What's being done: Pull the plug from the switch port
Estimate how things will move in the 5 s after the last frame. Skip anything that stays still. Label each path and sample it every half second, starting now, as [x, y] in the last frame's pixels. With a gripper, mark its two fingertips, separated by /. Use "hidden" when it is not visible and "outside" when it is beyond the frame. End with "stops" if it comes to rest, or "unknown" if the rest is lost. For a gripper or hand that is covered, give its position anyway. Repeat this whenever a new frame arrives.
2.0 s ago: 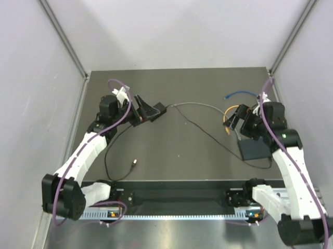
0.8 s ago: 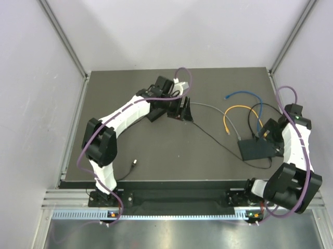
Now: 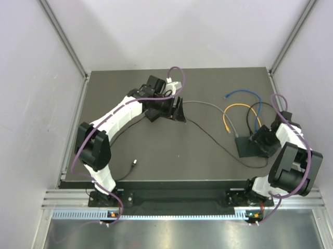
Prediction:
black network switch: [253, 146] [242, 134] [241, 132] [239, 131] [231, 127] stops
grey ethernet cable: [211, 105] [207, 93] [207, 91] [205, 90] [200, 85] stops
yellow ethernet cable: [241, 105] [237, 96] [236, 94] [235, 94] [229, 90] stops
blue ethernet cable: [258, 97] [255, 89] [255, 88] [254, 87] [249, 84] stops
black ethernet cable: [264, 103] [262, 99] [262, 99] [261, 98] [259, 94] stops
thin black power cord with barrel plug: [217, 143] [206, 147] [205, 148] [204, 148] [197, 147] stops
robot's left gripper: [177, 120]/[186, 122] [180, 118]/[188, 119] [180, 119]/[188, 120] [186, 117]/[195, 118] [196, 113]/[205, 116] [216, 110]/[227, 114] [231, 116]/[239, 120] [231, 117]/[236, 120] [229, 122]/[233, 124] [225, 124]/[232, 128] [218, 124]/[225, 133]
robot's right gripper: [248, 145]/[258, 155] [230, 134]/[239, 141] [250, 127]/[262, 137] [242, 125]/[255, 132] [235, 115]/[248, 120] [238, 127]/[251, 132] [240, 131]/[250, 135] [240, 136]/[248, 140] [239, 137]/[246, 140] [239, 138]/[244, 140] [240, 138]/[241, 139]

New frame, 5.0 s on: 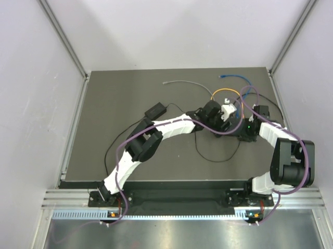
grey ethernet cable: [200, 85] [200, 85] [201, 85] [206, 84] [213, 82] [220, 80] stops
yellow ethernet cable: [229, 90] [229, 90] [230, 89] [235, 89] [239, 91] [242, 92] stops
blue ethernet cable: [249, 84] [249, 84] [250, 84] [254, 84] [259, 87] [265, 90] stops
thin black power cord with barrel plug: [197, 147] [197, 147] [196, 147] [196, 147] [192, 147] [190, 148] [187, 147] [176, 141] [165, 137] [164, 144] [164, 145]
robot's left gripper: [218, 125]/[225, 134] [223, 126]/[229, 137] [223, 124]/[230, 134] [227, 123]/[234, 132] [227, 121]/[235, 129] [229, 121]/[237, 128] [208, 114]/[219, 119] [177, 84]/[191, 85] [161, 94]/[175, 95] [163, 99]/[176, 100] [170, 101]/[182, 103]
robot's right gripper: [240, 138]/[241, 139] [239, 138]/[240, 139] [238, 138]/[239, 138] [242, 137]/[243, 138] [234, 141]/[235, 141] [237, 143]/[237, 143] [231, 140]/[232, 141] [199, 135]/[200, 136] [171, 126]/[175, 127] [198, 115]/[209, 117] [215, 103]/[224, 106]

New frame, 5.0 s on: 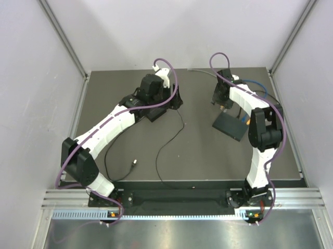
black network switch: [231, 127] [231, 127] [232, 129] [236, 135] [238, 140] [238, 140] [242, 140] [254, 141] stops
grey ethernet cable: [220, 80] [220, 80] [219, 82] [218, 87] [217, 91] [217, 91] [218, 92] [221, 96] stops
yellow ethernet cable: [242, 92] [242, 92] [243, 93] [243, 95] [242, 96] [242, 96] [244, 97] [249, 98] stops
robot's left gripper: [170, 101]/[182, 103] [171, 101]/[183, 103] [172, 102]/[184, 104] [173, 105]/[184, 107] [173, 108]/[184, 110] [176, 110]/[187, 110] [186, 105]/[196, 104] [192, 116]/[202, 116] [190, 124]/[199, 125] [186, 127]/[194, 127] [186, 127]/[194, 128]
robot's right gripper: [216, 104]/[225, 107] [222, 107]/[230, 110] [221, 113]/[228, 114] [222, 125]/[229, 124] [229, 124]/[237, 123] [211, 131]/[216, 132] [224, 138]/[229, 139] [241, 132]/[247, 135] [235, 118]/[242, 121] [233, 118]/[238, 118] [233, 117]/[237, 117]

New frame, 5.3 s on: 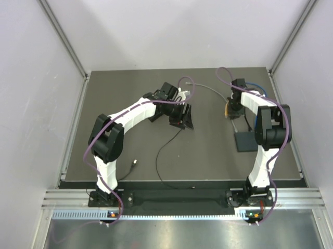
black network switch: [252, 142] [244, 149] stops
grey ethernet cable: [221, 96] [202, 108] stops
yellow ethernet cable: [246, 98] [231, 104] stops
blue ethernet cable: [265, 93] [249, 97] stops
black ethernet cable: [261, 96] [256, 102] stops
robot's left gripper: [185, 129]/[193, 129] [187, 127]/[194, 127] [199, 125]/[205, 123] [219, 140]/[224, 138] [220, 140]/[223, 138] [223, 142]/[226, 141] [223, 143]/[226, 141] stops
robot's right gripper: [231, 118]/[231, 118] [215, 130]/[218, 129] [221, 128]/[228, 130] [236, 141]/[239, 143] [239, 144]/[242, 146] stops

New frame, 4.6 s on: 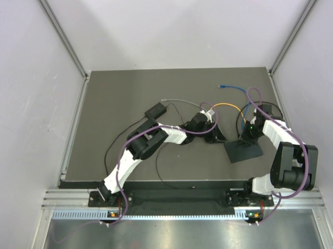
robot's left gripper: [225, 142]/[227, 141] [225, 142]/[226, 141] [225, 142]/[226, 141] [225, 142]/[226, 141] [225, 141]/[226, 140] [224, 140]/[225, 140] [223, 139]/[224, 139] [222, 138]/[223, 138] [213, 126]/[213, 126] [219, 141]/[222, 139] [222, 139]/[226, 136]
robot's right gripper: [237, 143]/[240, 145] [238, 143]/[240, 145] [239, 135]/[246, 139] [236, 132]/[245, 135] [236, 139]/[245, 142] [237, 139]/[245, 141] stops

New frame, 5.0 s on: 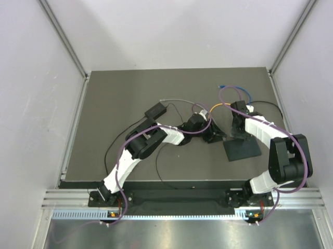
grey ethernet cable: [200, 107] [200, 107] [201, 107] [201, 107] [200, 107] [197, 102] [179, 94] [165, 93] stops
robot's left gripper: [223, 139]/[227, 136] [224, 141]/[227, 137] [224, 141]/[226, 139] [224, 141]/[225, 140] [223, 140]/[224, 139] [220, 133]/[221, 133] [195, 119]/[196, 118] [181, 119]/[182, 119] [178, 123]/[185, 120] [196, 120]/[201, 118] [201, 120]/[205, 117]
robot's right gripper: [236, 138]/[244, 139] [236, 138]/[244, 139] [236, 138]/[244, 140] [236, 138]/[244, 139] [235, 137]/[244, 139] [233, 137]/[242, 139] [232, 137]/[241, 139] [229, 140]/[238, 142] [238, 131]/[248, 134] [237, 128]/[244, 130] [234, 133]/[240, 134]

